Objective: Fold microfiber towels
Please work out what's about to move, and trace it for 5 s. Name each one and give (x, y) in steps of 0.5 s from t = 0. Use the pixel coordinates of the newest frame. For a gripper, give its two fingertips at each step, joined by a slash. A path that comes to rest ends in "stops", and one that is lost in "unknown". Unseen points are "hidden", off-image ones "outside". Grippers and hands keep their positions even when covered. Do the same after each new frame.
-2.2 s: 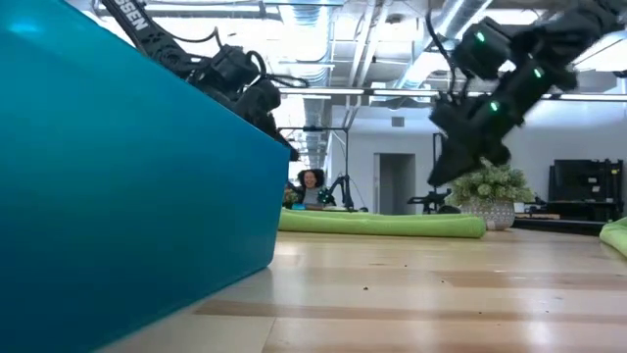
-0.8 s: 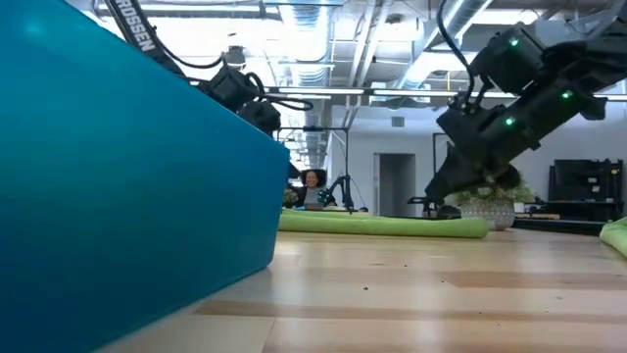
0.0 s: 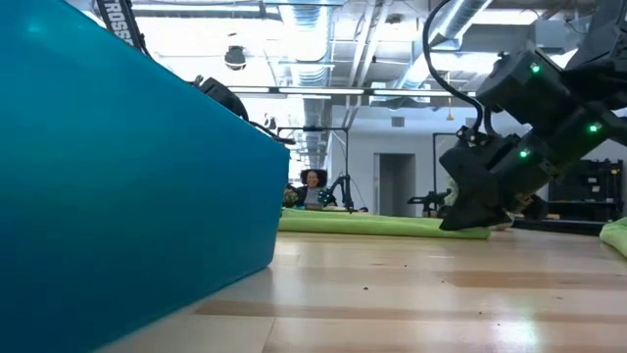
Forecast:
robot's left gripper: (275, 217)/(275, 217) (273, 235)/(273, 235) (294, 168)/(294, 168) (296, 195)/(296, 195) (300, 224)/(300, 224) (299, 225)/(299, 225) (307, 191)/(307, 191) (337, 175)/(337, 175) (352, 203)/(352, 203) (352, 228)/(352, 228) (375, 193)/(375, 193)
robot's right gripper: (445, 234)/(450, 236) (434, 209)/(439, 212) (407, 182)/(413, 185) (419, 225)/(426, 227) (413, 218)/(419, 221) (426, 215)/(433, 216) (421, 193)/(428, 195) (400, 184)/(406, 187) (400, 210)/(406, 214) (385, 175)/(390, 180) (391, 180)/(396, 185)

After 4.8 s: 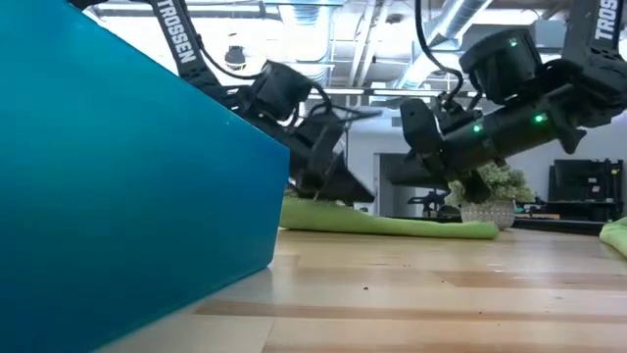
robot's left gripper: (373, 201)/(373, 201) (366, 208)/(366, 208) (368, 229)/(368, 229) (372, 192)/(372, 192) (371, 230)/(371, 230) (371, 212)/(371, 212) (387, 184)/(387, 184) (378, 209)/(378, 209) (374, 217)/(374, 217) (377, 232)/(377, 232) (376, 237)/(376, 237)
robot's right gripper: (387, 178)/(392, 182) (398, 191)/(404, 195) (405, 202)/(411, 206) (402, 194)/(408, 198) (398, 183)/(404, 189) (465, 165)/(473, 173) (501, 179)/(521, 191) (489, 206)/(516, 218) (485, 230)/(514, 240) (488, 233)/(513, 242) (502, 237)/(504, 238)

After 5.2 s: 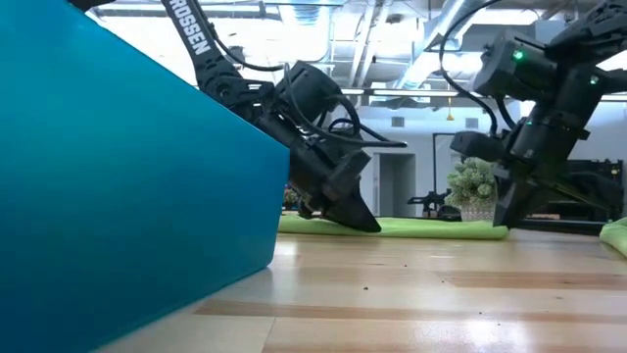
green microfiber towel: (380, 227) (380, 227) (380, 227) (377, 225) (373, 219) (366, 212) (354, 209) (342, 206) (322, 205) (318, 205) (316, 208)
robot's left gripper: (376, 235)/(376, 235) (370, 204)/(370, 204) (369, 214)/(369, 214) (367, 230)/(367, 230) (371, 216)/(371, 216) (305, 176)/(305, 176) (270, 215)/(270, 215) (276, 226)/(276, 226) (281, 222)/(281, 222) (292, 212)/(292, 212) (271, 198)/(271, 198)
robot's right gripper: (497, 231)/(499, 231) (490, 225)/(491, 225) (489, 224)/(490, 224) (471, 200)/(472, 200) (446, 170)/(447, 170) (427, 153)/(428, 154) (401, 148)/(401, 148) (350, 153)/(350, 153) (305, 164)/(305, 165) (299, 160)/(303, 164) (293, 127)/(305, 141)

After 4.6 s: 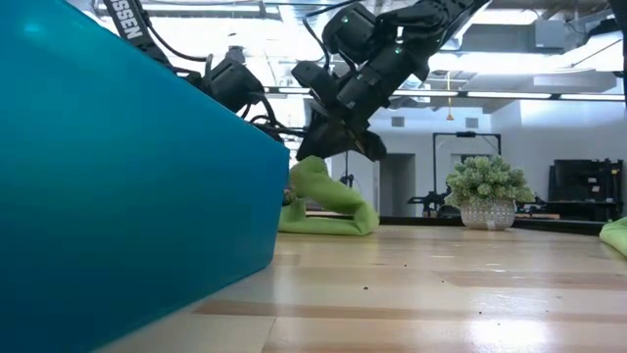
green microfiber towel: (317, 205) (316, 209) (314, 213) (312, 217) stops
robot's left gripper: (288, 216)/(288, 216) (270, 186)/(270, 186) (301, 164)/(301, 164) (286, 206)/(286, 206) (290, 153)/(290, 153) (305, 206)/(305, 206) (299, 223)/(299, 223) (305, 198)/(305, 198) (302, 215)/(302, 215) (304, 184)/(304, 184) (283, 232)/(283, 232)
robot's right gripper: (299, 159)/(305, 165) (303, 117)/(315, 130) (343, 148)/(353, 157) (348, 213)/(357, 218) (340, 215)/(349, 220) (331, 197)/(339, 202) (330, 226)/(339, 230) (333, 196)/(341, 198) (328, 206)/(336, 210) (314, 203)/(323, 208) (314, 220)/(324, 225)

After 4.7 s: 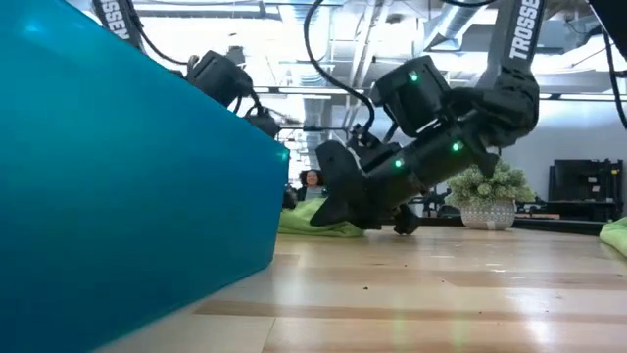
green microfiber towel: (309, 220) (309, 220) (310, 220) (309, 220) (305, 218) (284, 183) (235, 100) (105, 29) (56, 34) hidden hidden
robot's left gripper: (296, 209)/(296, 209) (290, 218)/(290, 218) (291, 176)/(291, 176) (283, 225)/(283, 225) (285, 230)/(285, 230) (266, 190)/(266, 190) (205, 120)/(205, 120) (146, 89)/(146, 89) (135, 75)/(135, 75) (126, 69)/(126, 69) (116, 38)/(116, 38)
robot's right gripper: (316, 230)/(325, 234) (324, 167)/(333, 177) (378, 178)/(399, 193) (337, 219)/(368, 243) (336, 225)/(353, 237) (338, 211)/(340, 213) (265, 94)/(267, 97) outside (42, 29)/(58, 45) (70, 27)/(151, 86) outside

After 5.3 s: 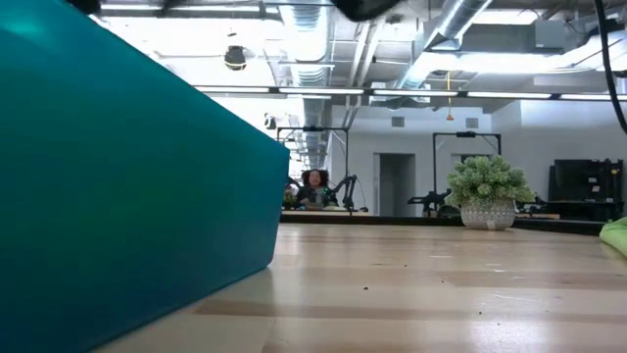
robot's left gripper: outside outside outside outside outside outside outside outside outside (159, 22)/(166, 6) (195, 74)/(205, 64)
robot's right gripper: outside/(178, 23) (130, 87)/(169, 110) (129, 37)/(171, 66) (120, 125)/(166, 147) (154, 118)/(192, 136) (267, 66)/(307, 86) (251, 97)/(297, 117) (276, 16)/(303, 34) outside/(273, 4) (343, 38)/(361, 44) (308, 109)/(327, 116)

